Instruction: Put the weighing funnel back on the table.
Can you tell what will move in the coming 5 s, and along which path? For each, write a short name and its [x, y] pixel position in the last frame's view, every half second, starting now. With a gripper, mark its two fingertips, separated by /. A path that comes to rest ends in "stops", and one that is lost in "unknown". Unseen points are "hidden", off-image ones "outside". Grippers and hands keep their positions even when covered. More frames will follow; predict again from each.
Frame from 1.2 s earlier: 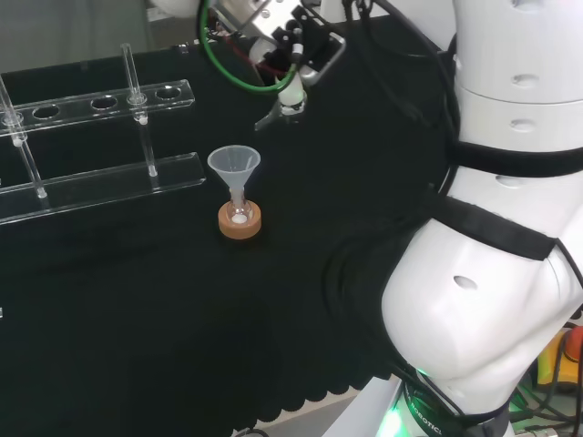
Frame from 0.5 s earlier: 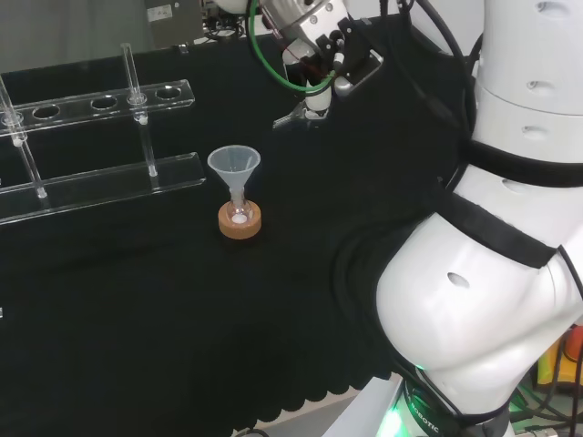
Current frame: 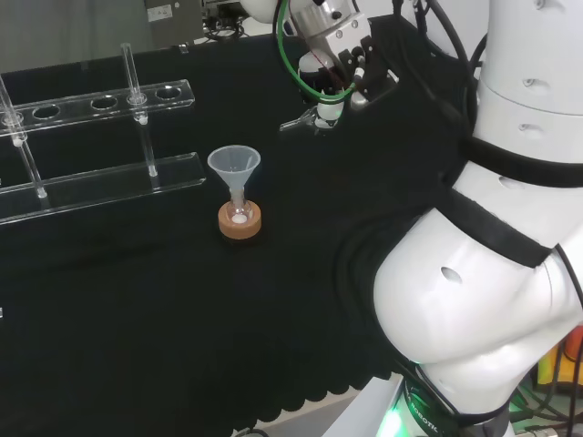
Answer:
clear glass weighing funnel: [308, 118] [308, 136] [309, 153] [308, 170] [303, 178] [300, 183] [298, 185] [301, 186] stops
robot gripper: [321, 130]/[315, 111] [320, 147]/[315, 129] [319, 164]/[314, 146] [318, 180]/[312, 163] [313, 188]/[309, 171] [310, 194]/[306, 176] [309, 196]/[304, 177] [310, 196]/[306, 179] [312, 197]/[307, 178] stops

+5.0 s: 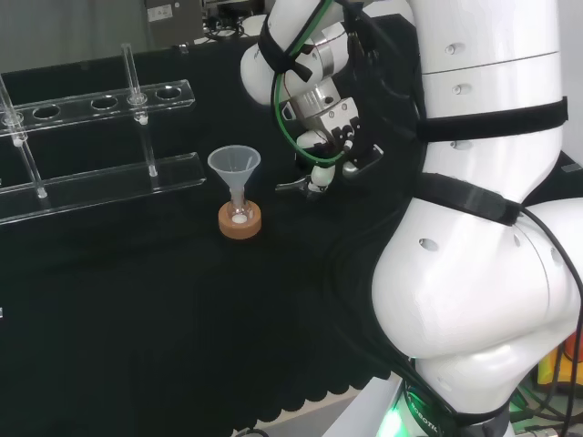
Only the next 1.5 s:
robot gripper: [312, 197]/[306, 174] [314, 191]/[307, 168] [316, 165]/[309, 135] [318, 138]/[311, 102]

